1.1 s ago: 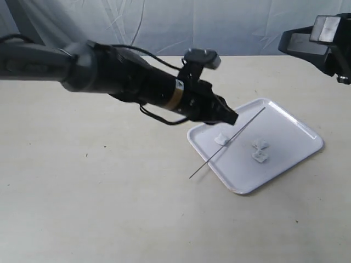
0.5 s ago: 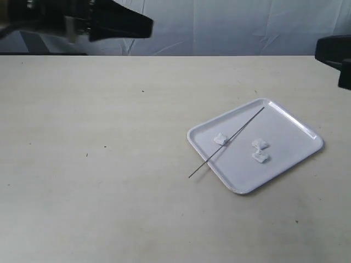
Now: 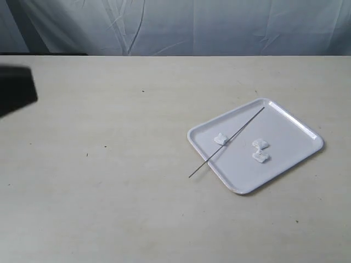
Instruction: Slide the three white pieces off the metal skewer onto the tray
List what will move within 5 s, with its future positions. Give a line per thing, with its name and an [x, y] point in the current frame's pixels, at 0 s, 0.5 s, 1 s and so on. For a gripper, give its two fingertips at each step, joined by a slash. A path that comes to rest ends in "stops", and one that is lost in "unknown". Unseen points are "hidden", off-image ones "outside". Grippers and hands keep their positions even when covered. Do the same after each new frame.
robot's left gripper: [32, 81]/[32, 82] outside outside outside outside outside outside stops

